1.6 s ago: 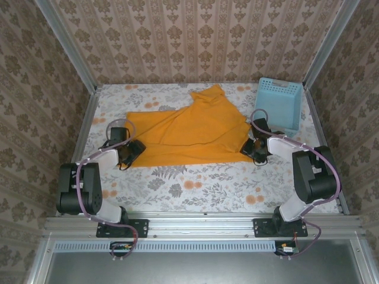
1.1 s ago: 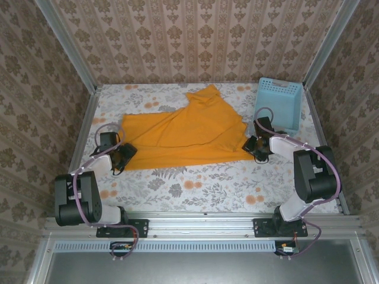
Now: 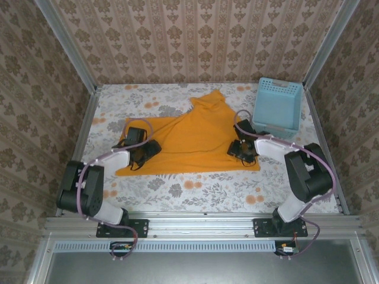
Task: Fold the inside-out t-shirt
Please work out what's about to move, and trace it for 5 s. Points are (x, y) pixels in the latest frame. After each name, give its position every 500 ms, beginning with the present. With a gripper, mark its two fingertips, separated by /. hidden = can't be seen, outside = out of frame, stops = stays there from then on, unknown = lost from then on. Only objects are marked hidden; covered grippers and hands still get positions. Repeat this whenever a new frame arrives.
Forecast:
orange t-shirt: (191, 138) (191, 143) (192, 148) (193, 153) (193, 153) (193, 153) (194, 153) (193, 152) stops
robot's left gripper: (146, 157)/(157, 149) (137, 154)/(151, 145) (120, 125)/(133, 119) (126, 132)/(135, 130) (131, 134)/(132, 134) (127, 132)/(127, 132) (124, 131)/(124, 130) (120, 132)/(121, 131) (120, 133)/(121, 132) (127, 119)/(137, 114) (126, 130)/(137, 129)
robot's right gripper: (232, 153)/(243, 157) (244, 154)/(256, 160) (226, 118)/(239, 121) (217, 109)/(229, 112) (218, 104)/(230, 105) (225, 107)/(227, 107) (235, 106)/(235, 106) (233, 99)/(233, 99) (233, 95)/(234, 95) (232, 96)/(233, 96) (233, 100)/(233, 101)

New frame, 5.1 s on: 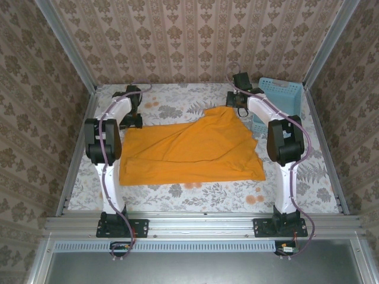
orange t-shirt: (195, 150) (195, 150) (195, 150) (195, 150) (190, 147) (190, 145) (191, 144) (191, 151) (192, 157) (194, 159) (194, 160)
robot's left gripper: (125, 129)/(135, 128) (123, 124)/(130, 124) (126, 127)/(133, 126) (128, 127)/(129, 127) (117, 131)/(117, 130) (122, 122)/(122, 121) (117, 123)/(117, 123) (117, 134)/(117, 133) (113, 154)/(113, 154) (113, 168)/(116, 162) (130, 139)/(136, 134)
robot's right gripper: (233, 101)/(234, 101) (234, 103)/(235, 103) (234, 103)/(235, 103) (234, 103)/(235, 103) (238, 103)/(238, 103) (237, 98)/(237, 98) (239, 96)/(239, 96) (246, 116)/(246, 116) (250, 139)/(251, 139) (254, 152)/(260, 156) (236, 135)/(247, 139)

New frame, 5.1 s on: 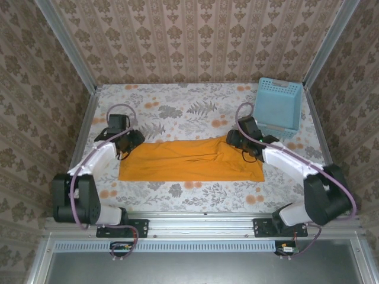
orange t-shirt: (194, 160) (194, 163) (195, 164) (195, 164) (192, 162) (187, 160) (187, 159) (190, 164) (205, 162) (192, 165) (185, 167)
robot's left gripper: (134, 143)/(141, 139) (121, 167)/(125, 160) (119, 159)/(127, 151) (137, 158)/(146, 152) (134, 156)/(143, 149) (127, 158)/(136, 149) (125, 159)/(134, 149) (128, 163)/(138, 153) (131, 161)/(142, 152) (139, 171)/(148, 166) (141, 173)/(147, 169)
robot's right gripper: (232, 137)/(242, 140) (235, 154)/(245, 158) (239, 149)/(250, 153) (233, 151)/(249, 155) (240, 159)/(258, 165) (231, 155)/(246, 159) (230, 153)/(241, 156) (239, 153)/(241, 154) (256, 138)/(259, 138) (208, 147)/(210, 146) (182, 155)/(184, 154)

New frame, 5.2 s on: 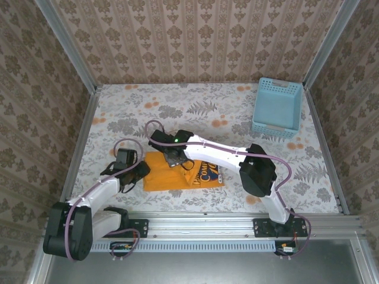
orange t-shirt: (184, 167) (178, 168) (176, 168) (176, 169) (176, 169) (176, 169) (176, 169) (176, 170) (175, 171) (179, 167) (185, 163)
robot's left gripper: (141, 173)/(147, 169) (142, 172)/(146, 169) (142, 172)/(148, 168) (133, 167)/(142, 161) (181, 161)/(192, 162) (194, 164)/(205, 166) (161, 166)/(169, 166) (133, 176)/(139, 174) (144, 174)/(152, 172) (151, 162)/(155, 161) (157, 139)/(171, 138)
robot's right gripper: (178, 158)/(180, 157) (169, 157)/(171, 157) (159, 160)/(167, 158) (177, 149)/(190, 147) (208, 157)/(219, 159) (213, 157)/(223, 160) (207, 157)/(217, 159) (196, 155)/(206, 155) (191, 154)/(200, 154) (209, 164)/(216, 165) (212, 166)/(221, 168)

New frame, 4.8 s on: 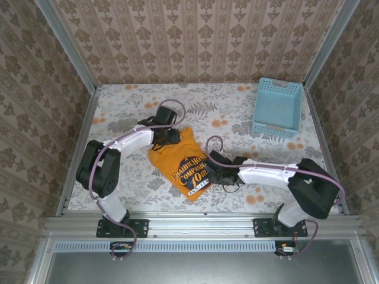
orange t-shirt: (185, 163) (185, 163) (185, 165) (187, 166) (188, 166) (187, 164) (184, 169) (185, 168) (188, 163) (190, 159) (193, 154)
robot's left gripper: (167, 140)/(176, 139) (144, 157)/(156, 155) (146, 146)/(147, 146) (140, 151)/(147, 148) (153, 160)/(161, 157) (158, 153)/(165, 149) (161, 151)/(161, 151) (162, 146)/(162, 146) (158, 98)/(158, 98) (173, 164)/(173, 164) (172, 154)/(172, 154)
robot's right gripper: (213, 176)/(220, 177) (202, 154)/(211, 155) (208, 170)/(217, 170) (206, 167)/(217, 167) (193, 142)/(204, 142) (187, 143)/(197, 141) (194, 148)/(195, 147) (201, 144)/(202, 144) (199, 91)/(199, 92) (217, 158)/(217, 158) (211, 144)/(212, 144)

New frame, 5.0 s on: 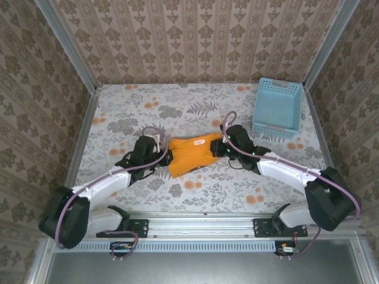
orange t-shirt: (193, 154) (192, 150) (191, 146) (192, 143) (193, 141) (193, 140) (188, 136) (185, 131) (181, 129) (161, 119) (146, 116)
robot's left gripper: (172, 154)/(172, 154) (170, 148)/(170, 148) (156, 144)/(163, 142) (170, 145)/(176, 143) (169, 142)/(175, 140) (155, 132)/(165, 128) (149, 142)/(161, 137) (150, 139)/(166, 133) (178, 134)/(196, 133) (144, 122)/(162, 125) (114, 115)/(132, 119)
robot's right gripper: (211, 145)/(212, 145) (207, 139)/(208, 139) (210, 135)/(221, 135) (202, 141)/(211, 140) (203, 133)/(214, 133) (198, 130)/(214, 127) (189, 146)/(206, 141) (188, 134)/(206, 132) (226, 137)/(245, 139) (241, 143)/(261, 147) (249, 147)/(270, 152)

